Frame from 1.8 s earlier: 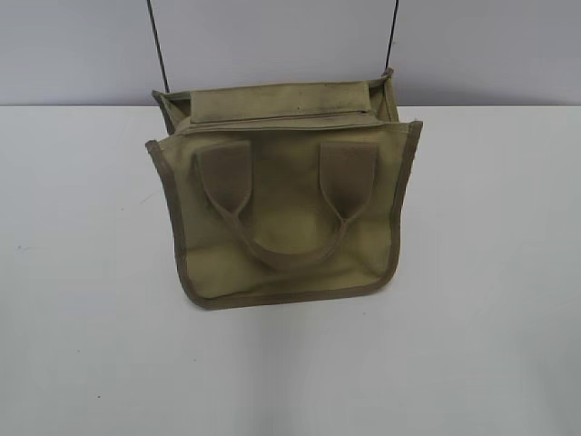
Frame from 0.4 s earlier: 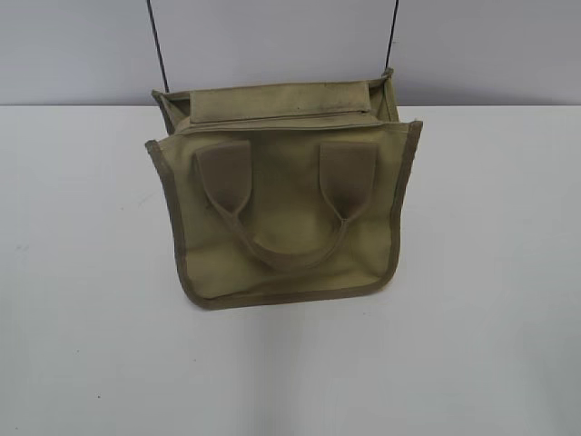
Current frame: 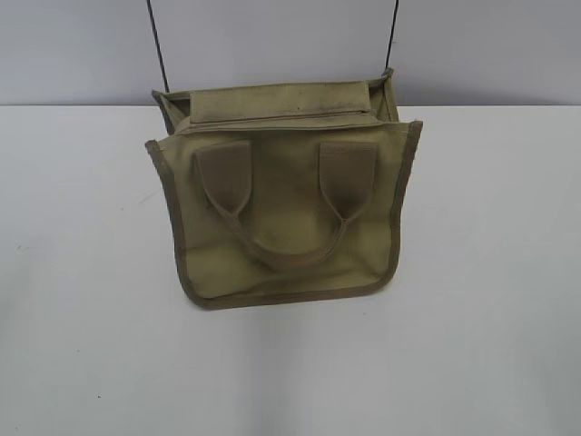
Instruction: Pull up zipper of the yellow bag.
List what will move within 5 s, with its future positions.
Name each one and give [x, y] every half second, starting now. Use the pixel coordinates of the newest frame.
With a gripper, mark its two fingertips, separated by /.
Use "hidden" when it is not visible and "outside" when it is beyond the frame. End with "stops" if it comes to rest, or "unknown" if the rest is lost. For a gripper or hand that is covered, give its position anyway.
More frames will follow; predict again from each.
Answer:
robot's left gripper: outside outside [30, 141]/[58, 144] [145, 191]/[163, 200] [184, 190]/[198, 201] [200, 198]/[207, 203] [179, 187]/[179, 188] [161, 160]/[161, 160] [149, 158]/[149, 158] [127, 134]/[127, 135] [123, 134]/[123, 135]
robot's right gripper: outside outside outside outside outside outside outside outside outside outside [435, 96]/[497, 95]

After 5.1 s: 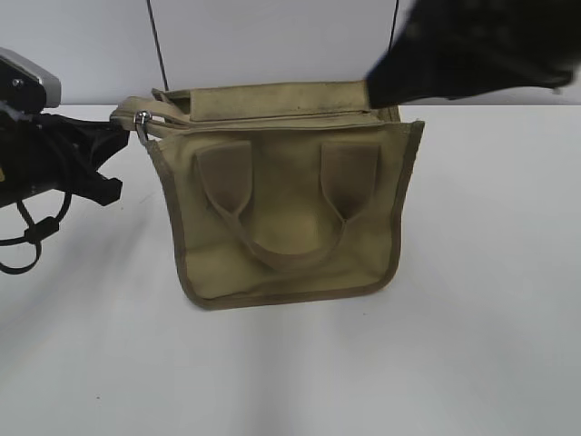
robot's left gripper: [122, 134]/[123, 134] [101, 128]/[102, 128] [85, 122]/[86, 123] [75, 111]/[76, 111] [75, 113]/[76, 113] [77, 112]/[77, 113] [77, 110]/[77, 111] [82, 116]/[83, 117] [90, 133]/[90, 133] [84, 145]/[84, 145] [83, 145]/[84, 145]
robot's right gripper: [372, 100]/[436, 92] [120, 82]/[172, 72] [110, 146]/[153, 137] [109, 149]/[151, 148] [115, 141]/[145, 146] [143, 150]/[150, 151] [147, 132]/[147, 132] [187, 153]/[187, 153] [234, 134]/[234, 134] [308, 112]/[308, 112] [365, 96]/[365, 96]

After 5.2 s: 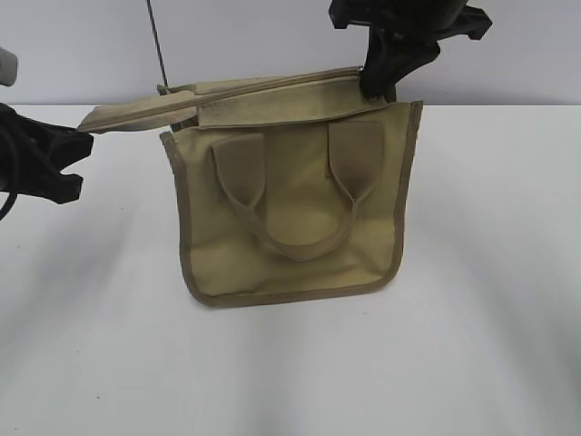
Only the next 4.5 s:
robot's left gripper: [84, 143]/[85, 143] [55, 148]/[92, 160] [26, 284]/[66, 290] outside/[19, 278] outside outside outside outside outside outside
robot's right gripper: [370, 93]/[370, 93] [345, 75]/[392, 77] outside outside outside outside outside outside outside outside

